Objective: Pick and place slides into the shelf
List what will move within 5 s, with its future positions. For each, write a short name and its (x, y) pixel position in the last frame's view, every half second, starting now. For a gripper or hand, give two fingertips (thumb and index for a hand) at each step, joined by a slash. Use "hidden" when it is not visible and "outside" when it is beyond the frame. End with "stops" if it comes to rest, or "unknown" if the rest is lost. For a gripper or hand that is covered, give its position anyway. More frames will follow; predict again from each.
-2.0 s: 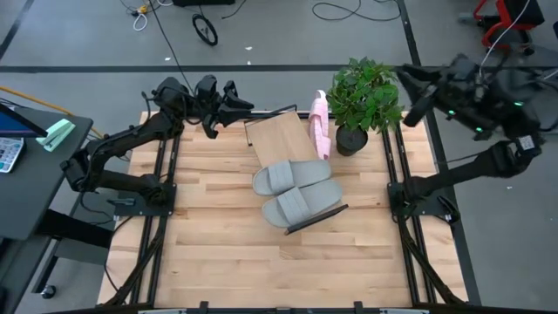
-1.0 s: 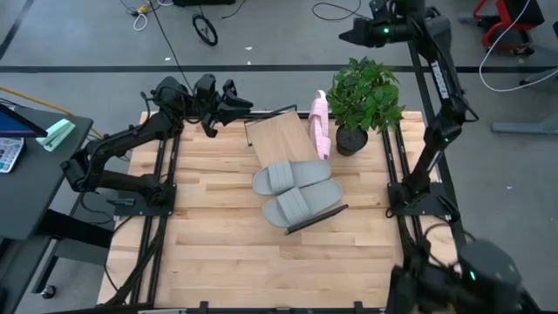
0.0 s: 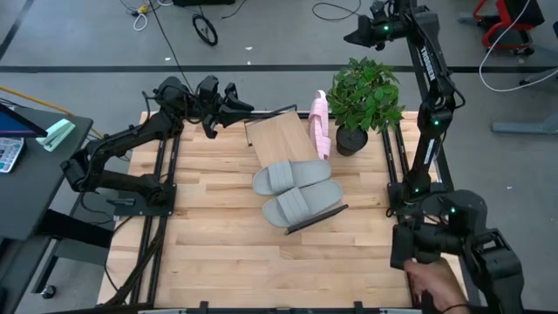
pink slide sandal: (320, 125) (320, 125) (320, 125) (320, 125) (320, 125) (320, 125) (322, 125) (323, 124) (323, 114) (326, 103) (338, 84)
human hand: (416, 294)/(405, 263) (401, 292)/(392, 265) (390, 297)/(381, 274) (381, 301)/(369, 278) (376, 302)/(363, 279) (368, 304)/(353, 282) (366, 301)/(356, 279) (364, 297)/(355, 274) (364, 293)/(355, 271) (366, 288)/(358, 266) (379, 281)/(374, 259)
robot's right gripper: (344, 39)/(347, 41) (338, 55)/(340, 56) (333, 80)/(335, 81) (328, 84)/(331, 87) (325, 88)/(329, 91) (318, 95)/(322, 97) (319, 95)/(320, 96) (321, 92)/(322, 92) (320, 87)/(321, 87) (323, 79)/(324, 79) (340, 60)/(341, 60)

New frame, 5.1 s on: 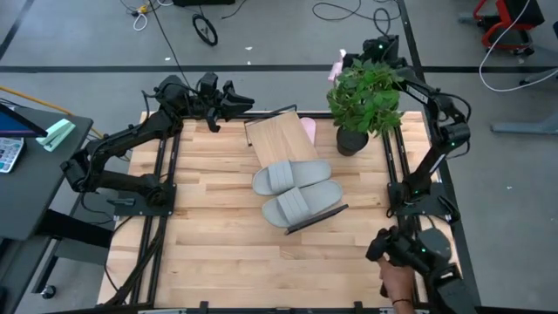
pink slide sandal: (341, 80) (354, 70) (366, 70) (371, 49) (372, 30) (371, 14) (350, 0) (296, 28) (284, 75) (278, 109) (269, 121)
human hand: (382, 279)/(378, 257) (391, 276)/(388, 253) (399, 274)/(398, 250) (396, 260)/(401, 238) (399, 252)/(407, 233) (405, 247)/(413, 232) (395, 267)/(390, 247) outside outside outside outside
robot's left gripper: (253, 102)/(252, 106) (253, 103)/(251, 107) (253, 103)/(252, 107) (254, 104)/(252, 108) (254, 105)/(252, 109) (254, 105)/(252, 109) (254, 107)/(252, 111) (250, 113)/(247, 118) (234, 129)/(232, 133) (231, 136)/(228, 140) (231, 136)/(229, 141)
robot's right gripper: (344, 57)/(345, 57) (356, 50)/(357, 50) (369, 52)/(370, 52) (373, 31)/(374, 31) (385, 14)/(387, 14) outside outside (313, 1)/(314, 0) (296, 53)/(298, 52) (288, 92)/(289, 92) (283, 106)/(284, 106)

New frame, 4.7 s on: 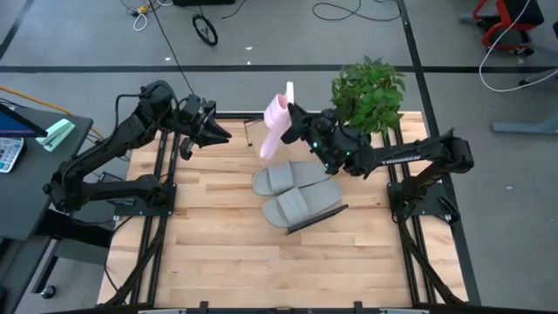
pink slide sandal: (277, 120) (263, 121) (256, 107) (256, 92) (255, 88) (259, 95) (260, 95) (260, 94) (262, 92) (265, 90) (266, 85)
robot's left gripper: (231, 136)/(229, 140) (231, 143)/(229, 147) (234, 152)/(231, 160) (227, 121)/(230, 133) (215, 111)/(219, 122) (216, 116)/(220, 129) (223, 121)/(226, 134) (234, 122)/(234, 139) (242, 121)/(243, 138) (249, 121)/(250, 138) (253, 113)/(256, 128)
robot's right gripper: (290, 103)/(291, 103) (277, 104)/(277, 104) (274, 89)/(275, 89) (277, 80)/(278, 80) (278, 78)/(279, 78) (277, 79)/(277, 79) (278, 77)/(278, 77) (281, 73)/(281, 73) (283, 70)/(283, 70) (284, 68)/(284, 68) (288, 65)/(288, 65)

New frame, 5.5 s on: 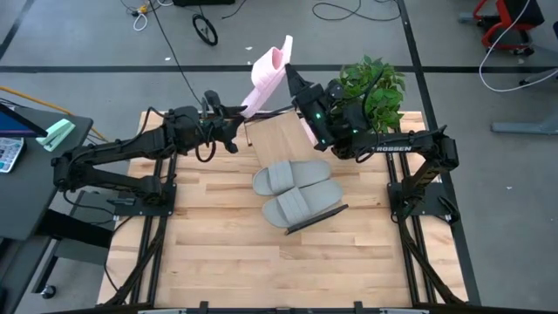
pink slide sandal: (267, 77) (257, 82) (247, 88) (243, 101) (260, 137) (273, 140) (282, 140) (286, 145) stops
robot's left gripper: (247, 106)/(249, 112) (237, 103)/(238, 106) (217, 108)/(218, 111) (216, 128)/(217, 131) (227, 145)/(227, 148) (246, 140)/(245, 142) (253, 145)/(251, 147) (257, 150)/(256, 152) stops
robot's right gripper: (284, 69)/(284, 69) (274, 76)/(274, 76) (258, 101)/(260, 99) (291, 120)/(291, 119) (302, 137)/(302, 137) (299, 145)/(299, 145) (300, 150)/(300, 150) stops

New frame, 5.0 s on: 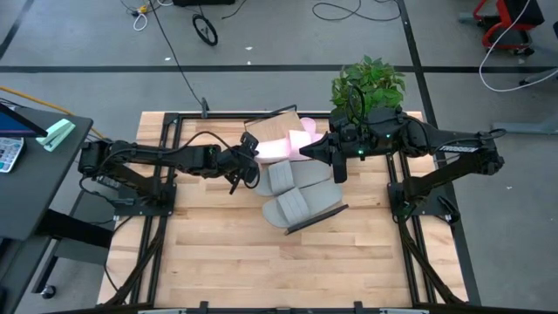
robot's left gripper: (258, 153)/(257, 155) (261, 156)/(260, 158) (260, 151)/(257, 156) (258, 150)/(255, 155) (260, 157)/(256, 166) (260, 156)/(256, 168) (260, 137)/(262, 152) (263, 121)/(268, 132) (278, 127)/(284, 137) (281, 128)/(286, 137) (274, 122)/(278, 131)
robot's right gripper: (300, 152)/(300, 151) (300, 152)/(300, 152) (300, 153)/(300, 153) (300, 153)/(300, 153) (300, 153)/(300, 153) (300, 154)/(300, 153) (311, 149)/(311, 143) (338, 141)/(338, 134) (365, 125)/(366, 117) (369, 96)/(372, 89) (364, 70)/(368, 65)

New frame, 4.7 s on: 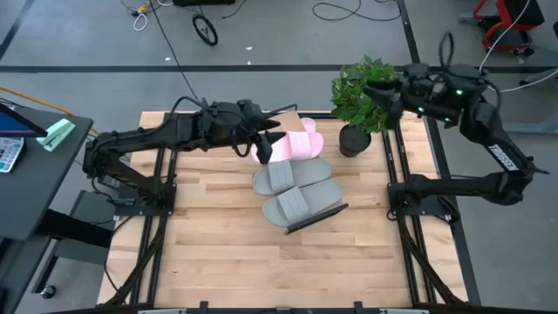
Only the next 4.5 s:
robot's left gripper: (279, 124)/(285, 133) (267, 126)/(271, 135) (259, 123)/(261, 129) (255, 125)/(257, 131) (254, 121)/(256, 127) (252, 105)/(255, 110) (252, 104)/(255, 110) (252, 104)/(255, 109) (253, 106)/(256, 110) (256, 108)/(258, 113)
robot's right gripper: (362, 88)/(365, 82) (368, 65)/(372, 61) (372, 42)/(376, 38) (380, 17)/(384, 16) (392, 47)/(397, 45) (397, 115)/(400, 113) (393, 133)/(393, 131) (392, 148)/(392, 148) (423, 110)/(423, 109) (451, 112)/(451, 112)

